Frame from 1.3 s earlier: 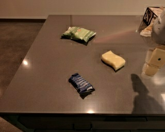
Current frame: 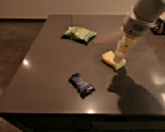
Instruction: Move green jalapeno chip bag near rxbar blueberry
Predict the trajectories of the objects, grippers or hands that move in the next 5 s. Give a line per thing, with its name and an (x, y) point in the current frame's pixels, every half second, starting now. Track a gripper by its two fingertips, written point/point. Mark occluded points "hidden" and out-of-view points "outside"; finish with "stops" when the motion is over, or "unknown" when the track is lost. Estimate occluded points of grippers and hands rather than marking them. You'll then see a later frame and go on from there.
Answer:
green jalapeno chip bag: (79, 34) (79, 34) (79, 34) (79, 34) (79, 34) (78, 34) (78, 34) (78, 34) (74, 35) (68, 39) (57, 48)
robot gripper with tan fingers: (117, 61)/(116, 54) (102, 53)/(102, 47) (92, 48)/(93, 42) (84, 44)/(86, 37) (77, 43)/(81, 34) (77, 42)/(81, 35) (78, 42)/(81, 35) (79, 40)/(81, 35) (78, 40)/(79, 36) (75, 42)/(75, 39) (66, 49)/(67, 45)

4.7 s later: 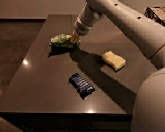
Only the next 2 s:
green jalapeno chip bag: (65, 42) (55, 51) (50, 60) (56, 60) (64, 59)
robot gripper with tan fingers: (73, 44)/(73, 40) (65, 51)/(66, 48) (62, 58)/(62, 54) (68, 58)/(68, 54) (75, 57)/(76, 53)

